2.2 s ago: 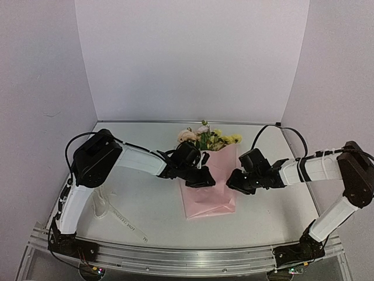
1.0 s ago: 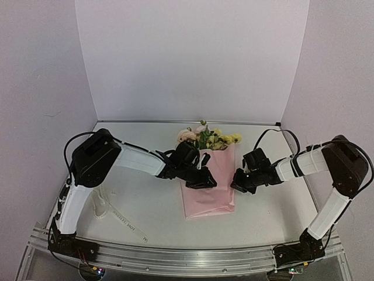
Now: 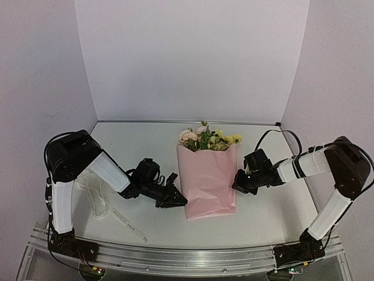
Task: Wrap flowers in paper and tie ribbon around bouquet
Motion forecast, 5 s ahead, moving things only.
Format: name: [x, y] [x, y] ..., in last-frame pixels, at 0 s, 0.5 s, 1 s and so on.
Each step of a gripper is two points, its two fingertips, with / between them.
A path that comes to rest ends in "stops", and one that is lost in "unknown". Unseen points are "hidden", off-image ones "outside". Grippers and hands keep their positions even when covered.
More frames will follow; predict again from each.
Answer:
left gripper: [186, 204]/[188, 202] [188, 200]/[189, 197] [189, 195]/[191, 192] [191, 191]/[192, 189] [191, 191]/[193, 188] [191, 191]/[193, 188] [190, 188]/[192, 186] [187, 177]/[189, 174] [183, 164]/[184, 162] [175, 152]/[177, 150] [171, 151]/[173, 149]
right gripper: [232, 186]/[234, 188] [232, 185]/[234, 188] [232, 184]/[234, 187] [228, 180]/[230, 183] [216, 175]/[220, 178] [206, 194]/[210, 196] [203, 198]/[207, 200] [203, 198]/[207, 200] [203, 198]/[207, 200] [203, 198]/[207, 200] [205, 188]/[209, 190]

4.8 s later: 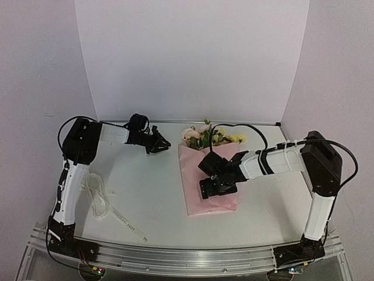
bouquet in pink paper: [210, 172] [210, 172] [210, 172] [211, 172] [211, 172] [219, 169] [231, 166] [243, 162] [254, 160] [258, 160] [259, 160]
left gripper: [169, 148]/[171, 145] [175, 157]/[178, 154] [183, 169]/[186, 166] [191, 172]/[193, 169] [193, 170]/[196, 168] [187, 164]/[190, 161] [171, 158]/[174, 155] [153, 162]/[156, 158] [145, 164]/[148, 160] [137, 165]/[140, 161] [124, 169]/[129, 164]
right gripper: [203, 197]/[207, 198] [209, 175]/[213, 177] [223, 176]/[227, 179] [227, 176]/[231, 179] [228, 174]/[231, 176] [238, 169]/[240, 171] [251, 164]/[253, 167] [260, 155]/[263, 157] [270, 152]/[272, 154] [274, 148]/[277, 151] [274, 141]/[279, 144]

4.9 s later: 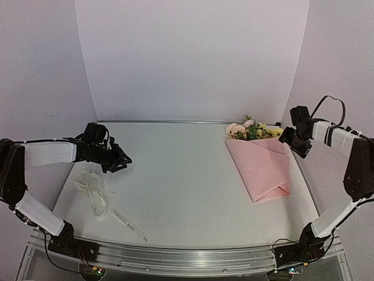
white printed ribbon: [101, 200] [101, 200] [110, 197] [126, 192] [153, 186] [159, 185] [160, 184] [162, 181] [159, 165] [187, 176] [200, 175]
left gripper: [127, 166]/[132, 162] [103, 184]/[107, 182] [111, 186]/[115, 184] [148, 172]/[151, 170] [167, 167]/[168, 165] [170, 166]/[173, 164] [170, 154]/[171, 151] [165, 137]/[166, 135] [139, 108]/[140, 106] [147, 144]/[156, 137] [146, 182]/[160, 180]
right gripper: [279, 139]/[283, 143] [247, 150]/[251, 153] [228, 158]/[232, 162] [219, 165]/[224, 170] [195, 158]/[208, 170] [178, 158]/[184, 177] [167, 161]/[172, 178] [162, 164]/[165, 176] [184, 149]/[187, 153] [267, 118]/[270, 120] [277, 118]/[280, 121]

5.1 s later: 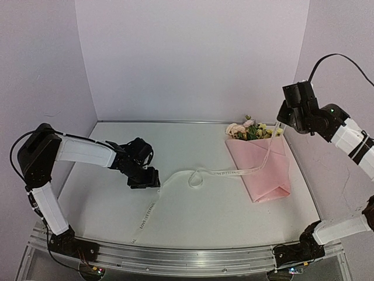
white printed ribbon: [202, 175] [199, 175] [189, 177] [176, 180] [169, 167] [173, 171] [181, 188] stops
left gripper: [146, 187]/[160, 186] [141, 181]/[146, 181] [116, 174]/[120, 174] [86, 166]/[89, 166] [61, 140]/[65, 139] [64, 150]/[67, 148] [82, 172]/[89, 170] [95, 167]/[106, 161] [106, 162]/[123, 153] [133, 171]/[147, 162] [155, 177]/[167, 170]
right gripper: [278, 119]/[280, 122] [281, 118]/[284, 121] [283, 133]/[286, 136] [285, 150]/[287, 154] [285, 152]/[288, 155] [280, 157]/[283, 161] [277, 166]/[284, 171] [280, 164]/[293, 172] [283, 162]/[301, 173] [280, 163]/[295, 176] [278, 164]/[291, 178]

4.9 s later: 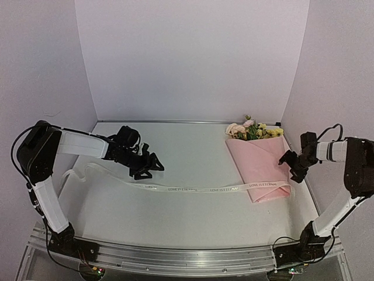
bouquet in pink paper: [259, 160] [259, 160] [255, 158] [251, 155] [244, 150] [235, 148] [221, 153] [205, 162] [194, 170] [187, 179] [188, 183]
white printed ribbon: [183, 188] [183, 188] [185, 188] [185, 189] [185, 194] [186, 196] stops
left gripper: [152, 177]/[164, 169] [167, 179]/[179, 171] [187, 179]/[198, 172] [205, 180]/[215, 175] [201, 187]/[211, 181] [187, 175]/[197, 167] [176, 169]/[187, 160] [168, 167]/[179, 157] [157, 164]/[168, 153] [151, 166]/[162, 155] [157, 181]/[167, 174]
right gripper: [279, 163]/[291, 178] [278, 167]/[288, 178] [277, 170]/[281, 174] [271, 169]/[274, 172] [262, 162]/[265, 165] [249, 158]/[252, 161] [235, 161]/[239, 164] [220, 167]/[225, 170] [210, 176]/[216, 179] [201, 188]/[207, 194] [202, 195]/[207, 200]

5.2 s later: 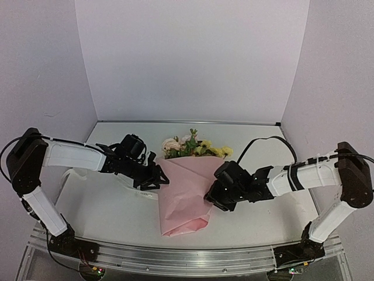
left gripper: [160, 187]/[169, 183] [176, 190]/[184, 186] [184, 190]/[192, 186] [185, 186]/[194, 182] [185, 186]/[193, 182] [194, 195]/[201, 191] [195, 195]/[203, 191] [196, 195]/[204, 191] [198, 192]/[206, 188] [154, 182]/[160, 179] [111, 172]/[115, 169]
right gripper: [204, 197]/[207, 201] [207, 205]/[210, 208] [210, 211]/[212, 214] [210, 215]/[212, 219] [212, 210]/[215, 214] [228, 198]/[233, 204] [250, 190]/[255, 199] [269, 182]/[275, 195] [269, 181]/[274, 193] [271, 179]/[275, 188] [273, 176]/[277, 183]

